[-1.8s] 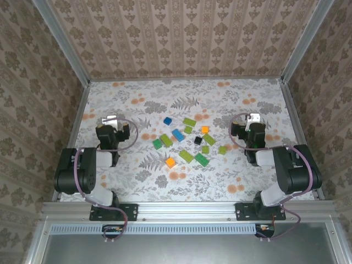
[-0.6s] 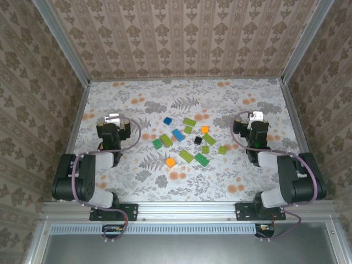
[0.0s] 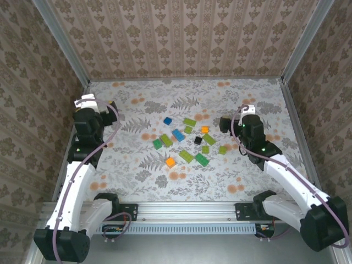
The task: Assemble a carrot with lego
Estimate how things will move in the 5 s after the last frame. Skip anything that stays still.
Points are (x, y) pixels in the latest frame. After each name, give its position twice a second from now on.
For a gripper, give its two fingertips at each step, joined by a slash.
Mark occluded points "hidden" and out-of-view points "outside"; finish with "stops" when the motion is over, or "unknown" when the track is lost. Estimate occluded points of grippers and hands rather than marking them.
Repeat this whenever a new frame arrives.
long lime green lego brick: (186, 156) (186, 156) hidden hidden hidden hidden hidden hidden hidden hidden (171, 161)
robot's left gripper: (85, 109)/(108, 103) (108, 118)/(127, 114) (97, 130)/(116, 122) (97, 133)/(115, 124) stops
robot's right gripper: (225, 117)/(246, 118) (208, 138)/(228, 132) (187, 149)/(200, 138) (185, 158)/(193, 149) (184, 161)/(191, 152) (185, 160)/(191, 153) (184, 159)/(189, 154) (185, 157)/(189, 153) (177, 155)/(181, 152) (170, 161)/(175, 157) (169, 162)/(174, 158)

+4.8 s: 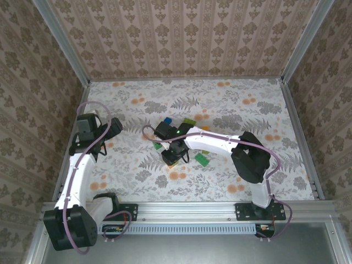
long lime green lego brick: (171, 161) (171, 161) (171, 161) hidden hidden hidden hidden hidden (180, 162) stops
orange square lego brick: (171, 162) (171, 162) (171, 162) hidden hidden hidden hidden hidden hidden (180, 164) (180, 164)
robot's right gripper: (169, 161)/(174, 157) (169, 162)/(173, 159) (168, 163)/(173, 159) (168, 164)/(173, 160) (169, 165)/(174, 161) (169, 164)/(174, 161) (177, 164)/(181, 160) (179, 167)/(185, 162) (175, 167)/(185, 157) (162, 139)/(171, 133) (163, 142)/(171, 137)

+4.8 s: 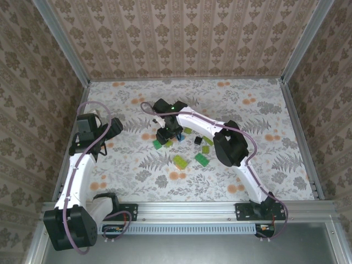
long lime green lego brick: (166, 140) (166, 140) (167, 140) (167, 140) (168, 140) hidden (181, 158) (181, 159) (181, 160) hidden hidden
robot's right gripper: (163, 142)/(171, 136) (163, 143)/(171, 137) (163, 144)/(171, 139) (164, 144)/(170, 140) (165, 143)/(170, 139) (178, 152)/(183, 148) (180, 160)/(185, 156) (180, 161)/(185, 157) (179, 163)/(184, 159) stops

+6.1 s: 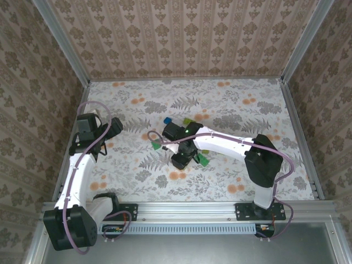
robot's left gripper: (100, 132)/(117, 123) (100, 132)/(117, 123) (100, 132)/(117, 123) (100, 132)/(117, 123) (100, 132)/(117, 123) (100, 132)/(117, 123) (100, 132)/(117, 123) (101, 132)/(117, 123) (112, 130)/(129, 125) (121, 141)/(139, 138) (121, 142)/(139, 140)
robot's right gripper: (179, 165)/(183, 160) (178, 168)/(183, 161) (176, 168)/(185, 156) (193, 128)/(207, 123) (198, 128)/(211, 126) (199, 129)/(209, 128) (201, 129)/(207, 128) (193, 134)/(200, 131) (183, 155)/(189, 150) (180, 160)/(185, 155) (178, 162)/(183, 157)

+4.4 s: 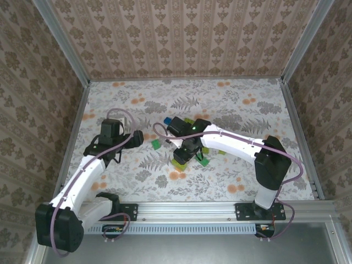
long lime green lego brick: (179, 164) (179, 164) (179, 164) (179, 164) (179, 164) (179, 164) (179, 164) (180, 163) (181, 159) (182, 157) hidden
long lime green lego brick: (179, 162) (179, 162) (179, 162) (179, 162) (179, 162) (179, 162) (179, 162) (180, 162) (181, 158) (182, 156) hidden
robot's left gripper: (121, 138)/(139, 135) (121, 141)/(140, 140) (119, 144)/(138, 142) stops

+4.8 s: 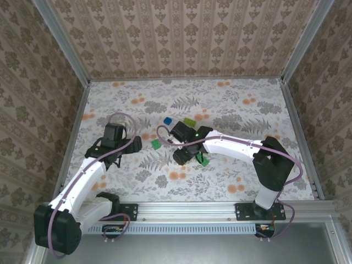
robot's right gripper: (179, 159)/(186, 152) (179, 153)/(190, 143) (206, 139)/(219, 133) (206, 144)/(218, 139) (205, 143)/(215, 138) (207, 142)/(214, 139) (208, 141)/(213, 139) (193, 148)/(198, 144) (181, 151)/(185, 147) (180, 153)/(184, 149) (180, 155)/(184, 150)

